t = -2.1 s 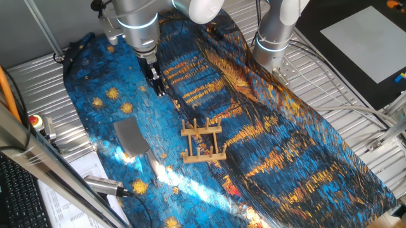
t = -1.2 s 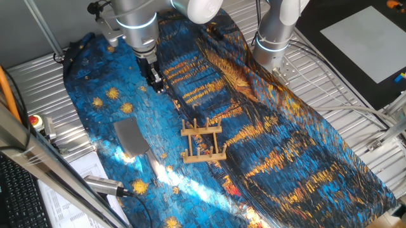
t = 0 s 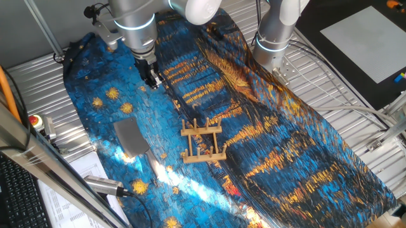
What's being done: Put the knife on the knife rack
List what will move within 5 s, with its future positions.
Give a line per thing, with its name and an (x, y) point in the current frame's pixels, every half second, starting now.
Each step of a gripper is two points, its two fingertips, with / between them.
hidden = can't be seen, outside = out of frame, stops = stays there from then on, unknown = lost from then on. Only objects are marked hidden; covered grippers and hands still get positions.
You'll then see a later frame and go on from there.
gripper: (153, 89)/(153, 89) (149, 92)/(149, 92) (148, 92)/(148, 92) (148, 92)/(148, 92) (148, 92)/(148, 92) (147, 93)/(147, 93) (147, 93)/(147, 93) (147, 94)/(147, 94) (145, 99)/(145, 99) (140, 106)/(140, 106) (138, 117)/(138, 117)

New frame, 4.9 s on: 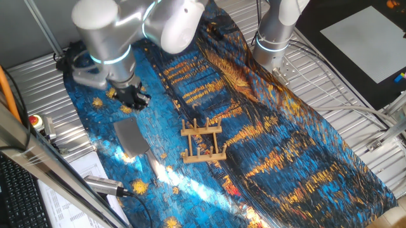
gripper: (138, 114)/(138, 114) (138, 120)/(138, 120) (137, 121)/(137, 121) (138, 122)/(138, 122) (140, 137)/(140, 137) (140, 142)/(140, 142) (141, 144)/(141, 144) (145, 145)/(140, 147) (148, 145)/(139, 150) (151, 146)/(141, 152) (151, 149)/(141, 154)

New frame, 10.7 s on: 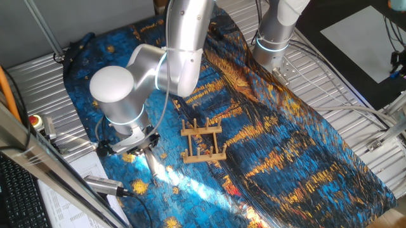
grey cleaver knife: (139, 140) (141, 140) (143, 141) (145, 140) (148, 137) (153, 138) (160, 139) (161, 138) (165, 138) (175, 139) (182, 141)
small blue block: (396, 75) (397, 73) (397, 72) (398, 70) (398, 68) (396, 66) (397, 64) (397, 62) (397, 64) (399, 66) (398, 68)
gripper: (151, 150)/(145, 153) (152, 150)/(146, 153) (153, 150)/(147, 153) (153, 150)/(147, 153) (155, 148)/(149, 151) (162, 147)/(156, 150) (168, 147)/(162, 150) (168, 147)/(162, 150) (171, 147)/(165, 150) (183, 147)/(177, 149) (188, 150)/(182, 152)

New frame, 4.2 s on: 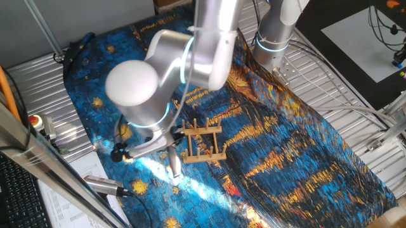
grey cleaver knife: (168, 138) (179, 140) (182, 142) (184, 143) (190, 142) (196, 143) (200, 142) (202, 141) (204, 141) (206, 142) (208, 143)
small blue block: (397, 65) (400, 68) (396, 67) (391, 66) stops
gripper: (175, 146)/(169, 149) (187, 149)/(180, 151) (188, 151)/(181, 153) (189, 150)/(182, 152) (198, 151)/(191, 153) (203, 152)/(196, 154) (206, 151)/(200, 153) (209, 150)/(202, 152) (211, 150)/(204, 152) (215, 151)/(208, 153) (216, 152)/(210, 153)

